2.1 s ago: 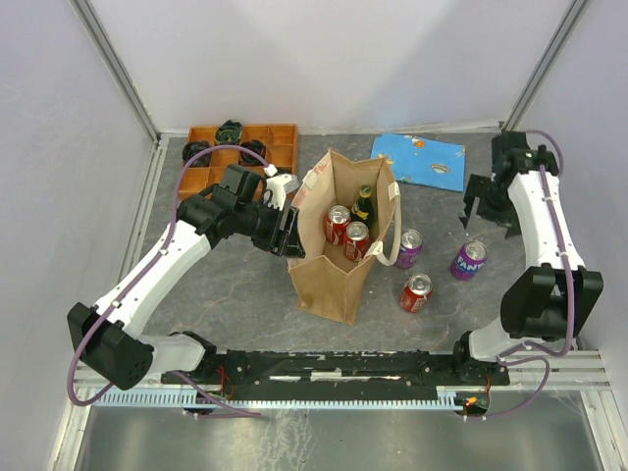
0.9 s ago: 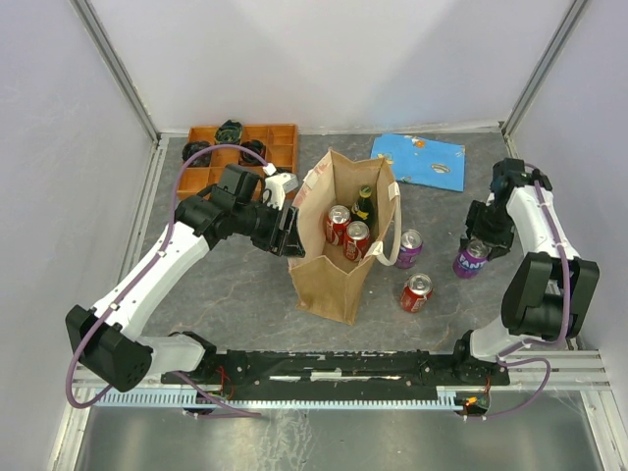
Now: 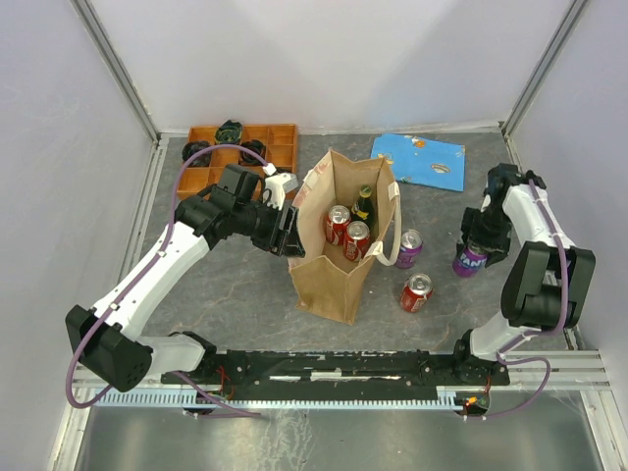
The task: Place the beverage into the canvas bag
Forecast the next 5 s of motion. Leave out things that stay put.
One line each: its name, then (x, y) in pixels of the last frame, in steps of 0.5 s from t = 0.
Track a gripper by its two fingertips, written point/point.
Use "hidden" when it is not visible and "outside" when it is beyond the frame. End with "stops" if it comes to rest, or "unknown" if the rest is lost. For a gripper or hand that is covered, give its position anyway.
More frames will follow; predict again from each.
purple soda can: (470, 258) (424, 136) (358, 200) (325, 232) (330, 236) (333, 245) stops
robot's left gripper: (288, 246)/(304, 253) (288, 246)/(304, 253) (288, 246)/(304, 253) (272, 217)/(297, 226) (232, 195)/(259, 192) (233, 197)/(259, 194) (233, 200)/(259, 197) (234, 202)/(260, 198) (236, 204)/(261, 201) (245, 206)/(268, 204) (270, 232)/(290, 242)
robot's right gripper: (458, 257)/(483, 265) (416, 142)/(443, 146) (323, 228)/(348, 219) (315, 237)/(339, 228) (319, 249)/(342, 239) (323, 258)/(345, 248) (326, 263)/(348, 253) (326, 262)/(349, 252) (321, 251)/(348, 239) (331, 187)/(364, 180) (410, 213)/(446, 217)

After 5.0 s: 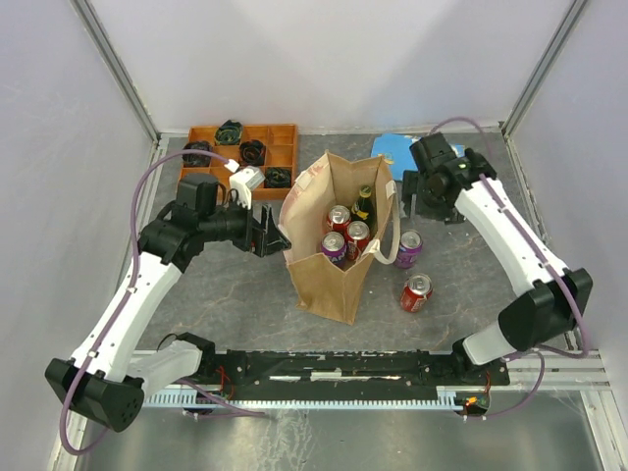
purple soda can: (408, 249) (402, 248) (399, 247) (404, 251) (404, 251) (404, 252) (403, 252) (404, 252) (405, 252) (412, 181) (342, 200)
robot's left gripper: (269, 234)/(290, 243) (265, 238)/(286, 249) (264, 238)/(285, 249) (265, 238)/(286, 249) (265, 238)/(286, 249) (265, 240)/(286, 251) (266, 242)/(286, 252) (265, 242)/(286, 253) (265, 242)/(286, 253) (263, 243)/(283, 256) (258, 241)/(280, 253)
robot's right gripper: (408, 219)/(444, 222) (396, 234)/(428, 239) (392, 233)/(423, 239) (400, 243)/(433, 247) (399, 243)/(431, 248) (397, 243)/(429, 248) (392, 246)/(423, 250) (392, 246)/(421, 248) (395, 249)/(420, 251) (400, 173)/(428, 177) (330, 199)/(358, 192)

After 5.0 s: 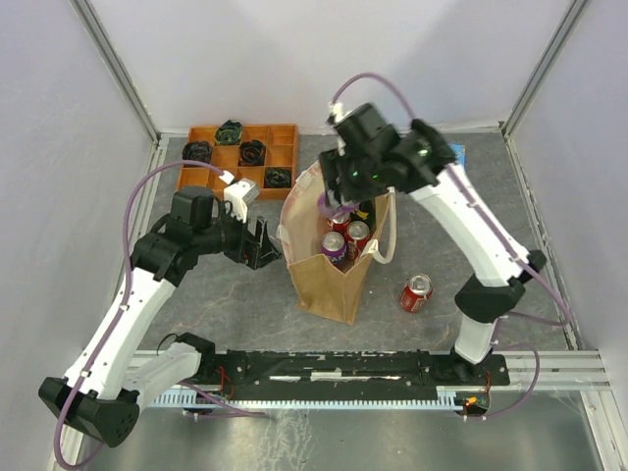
purple soda can: (339, 201) (318, 238) (316, 259) hidden hidden hidden hidden (328, 272) stops
red cola can: (416, 293) (416, 293) (416, 293) (416, 293) (416, 293) (416, 293) (416, 293) (416, 293) (416, 293) (417, 293) (420, 278)
robot's left gripper: (258, 241)/(280, 253) (232, 218)/(260, 225) (214, 206)/(243, 206) (213, 206)/(242, 206) (213, 203)/(242, 204) (217, 205)/(246, 206) (222, 206)/(249, 208) (225, 207)/(252, 208) (229, 207)/(255, 209) stops
robot's right gripper: (329, 201)/(357, 193) (308, 250)/(332, 236) (308, 274)/(330, 260) (312, 281)/(334, 268) (315, 283)/(337, 272) (305, 274)/(334, 258) (300, 251)/(331, 235) (314, 208)/(350, 194) (419, 248)/(459, 250) (404, 289)/(440, 293) (404, 289)/(431, 292)

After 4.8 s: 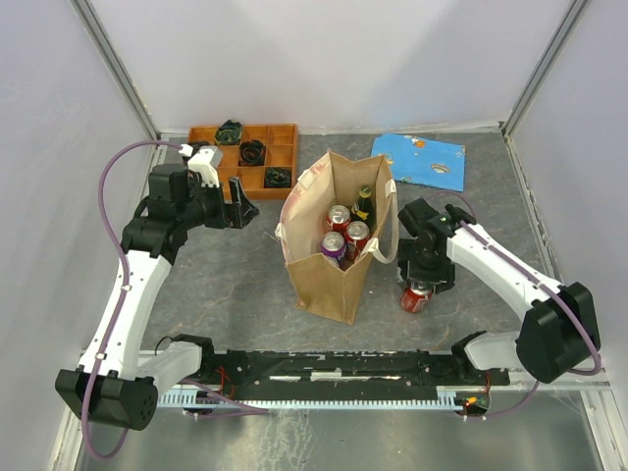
red cola can: (418, 293) (422, 263) (426, 232) (391, 211) (352, 223) (340, 268) (338, 266) (341, 265) (345, 272) (349, 284) (346, 282)
robot's right gripper: (404, 289)/(434, 292) (406, 286)/(433, 288) (411, 244)/(439, 247) (408, 175)/(439, 178) (337, 219)/(364, 212) (326, 275)/(352, 264) (327, 281)/(353, 271) (321, 260)/(348, 249) (332, 279)/(358, 267) (333, 284)/(358, 271) (335, 297)/(359, 283)

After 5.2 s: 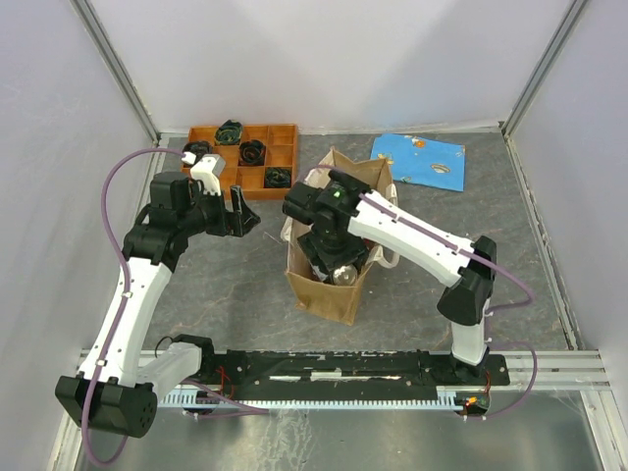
red cola can: (343, 280) (344, 230) (437, 195) (440, 274) (435, 288) (436, 292) (434, 292) (432, 281) (419, 223) (384, 183) (346, 248)
robot's right gripper: (330, 283)/(354, 269) (330, 229)/(358, 220) (425, 192)/(458, 193) (426, 273)/(455, 272) (422, 285)/(449, 286) (421, 291)/(451, 292) (420, 289)/(452, 291) (424, 288)/(451, 291) (422, 221)/(451, 225) (379, 166)/(409, 166) (335, 248)/(361, 237)

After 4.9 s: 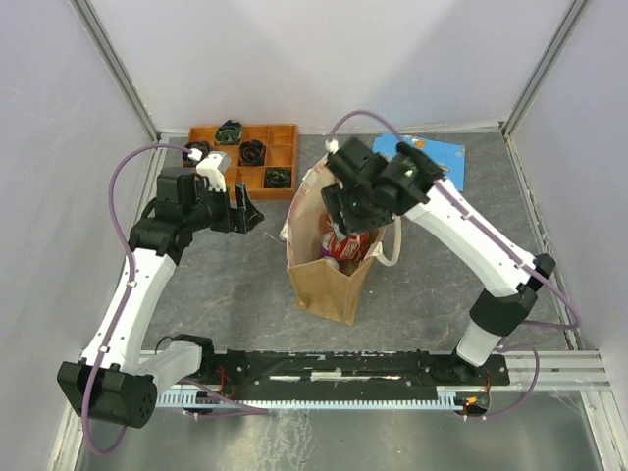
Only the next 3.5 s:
red cola can: (346, 244) (344, 267) (345, 271) (345, 274) (348, 281) hidden hidden hidden
robot's left gripper: (238, 213)/(262, 216) (237, 213)/(261, 216) (236, 215)/(260, 219) (251, 223)/(273, 230) (264, 236)/(284, 248) (259, 232)/(281, 243) stops
robot's right gripper: (338, 238)/(365, 228) (331, 274)/(357, 260) (333, 284)/(357, 270) (331, 284)/(356, 270) (335, 294)/(358, 279) (336, 298)/(358, 285) (334, 294)/(357, 282) (330, 286)/(361, 270)

